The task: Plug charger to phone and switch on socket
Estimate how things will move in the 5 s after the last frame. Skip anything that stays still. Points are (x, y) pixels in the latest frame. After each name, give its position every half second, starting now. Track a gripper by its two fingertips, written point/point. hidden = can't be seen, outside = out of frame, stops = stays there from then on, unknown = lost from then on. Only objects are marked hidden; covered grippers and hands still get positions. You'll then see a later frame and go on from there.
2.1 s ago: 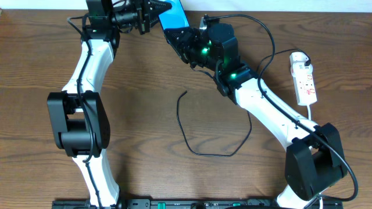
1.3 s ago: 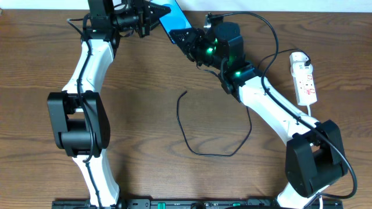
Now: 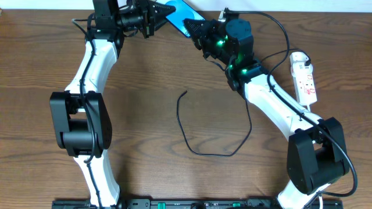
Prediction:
blue-screen smartphone: (182, 16) (183, 12) (183, 9) (180, 9) (177, 9) (174, 11) (175, 13) (159, 29) (143, 53) (136, 52) (124, 51)
robot's left gripper: (175, 11)/(175, 10) (176, 7)/(176, 4) (175, 2)/outside outside outside outside outside (148, 18)/(148, 17) (142, 42)/(142, 41) (132, 41)/(133, 40) (122, 40)/(122, 40)
robot's right gripper: (186, 23)/(186, 23) (186, 20)/(186, 20) (185, 17)/(185, 18) (182, 19)/(182, 19) (178, 21)/(178, 21) (173, 23)/(173, 24) (167, 26)/(169, 36) (180, 29)/(187, 41) (186, 75)/(198, 81) (182, 87)/(191, 90) (180, 94)/(187, 97)

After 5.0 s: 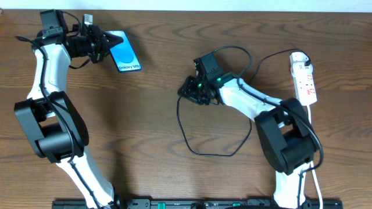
blue-screen smartphone: (124, 51) (124, 51) (124, 52) (124, 51) (124, 46) (123, 40) (124, 28) (134, 20) (136, 15) (143, 16) (147, 16)
black charger cable: (248, 135) (248, 135) (248, 135) (248, 136) (241, 135) (234, 133) (228, 129) (225, 126) (224, 124) stops
robot's left gripper: (122, 40)/(122, 40) (122, 40)/(122, 40) (122, 41)/(122, 40) (122, 41)/(122, 40) (124, 32)/(124, 32) (126, 27)/(125, 27) (126, 12)/(126, 11) outside outside outside outside
robot's right gripper: (180, 94)/(187, 97) (176, 98)/(181, 101) (179, 99)/(182, 100) (180, 98)/(180, 98) (170, 83)/(170, 83) (152, 88)/(152, 88) (148, 84)/(148, 84) (151, 72)/(151, 72) (152, 66)/(152, 66) stops

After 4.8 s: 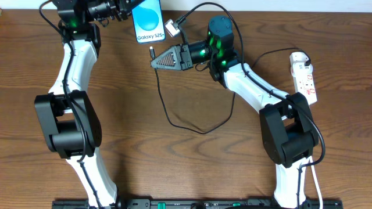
robot's right gripper: (152, 65)/(152, 65) (152, 66)/(152, 66) (152, 65)/(152, 65) (152, 63)/(152, 63) (152, 61)/(152, 61) (157, 55)/(157, 55) (156, 63)/(156, 63) stops

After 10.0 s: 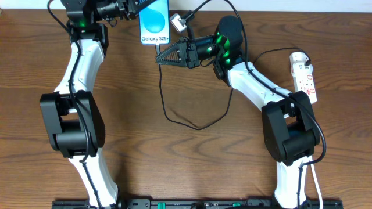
blue-screen smartphone: (154, 19) (134, 7) (117, 5) (117, 8) (117, 10) (117, 11) (118, 13) (118, 13) (118, 14) (118, 11) (120, 7)
black charger cable: (224, 116) (225, 114) (231, 125) (236, 135) (241, 145) (240, 146) (240, 146) (239, 145) (236, 138) (229, 128) (221, 118)
robot's right gripper: (157, 60)/(157, 60) (159, 58)/(159, 58) (164, 80)/(164, 80) (172, 98)/(172, 98) (167, 110)/(177, 107) (169, 104)/(176, 104) (169, 108)/(174, 109) (173, 107)/(174, 107) (161, 104)/(161, 104) (145, 78)/(145, 78) (146, 58)/(146, 58)

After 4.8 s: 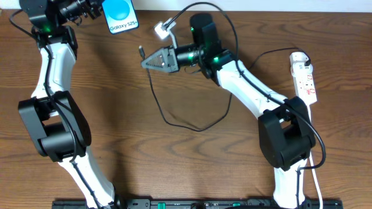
blue-screen smartphone: (118, 8) (123, 7) (129, 7) (133, 8) (137, 9) (139, 9) (139, 9) (139, 9) (140, 9) (141, 10) (140, 13)
black charger cable: (221, 119) (220, 116) (220, 112) stops
robot's right gripper: (142, 65)/(142, 65) (146, 56)/(146, 56) (145, 56)/(145, 56) (145, 56)/(145, 56) (146, 55)/(146, 55) (147, 53)/(147, 53) (150, 51)/(150, 51) (149, 50)/(149, 50) (148, 50)/(148, 50) (148, 49)/(148, 49) (150, 55)/(151, 55)

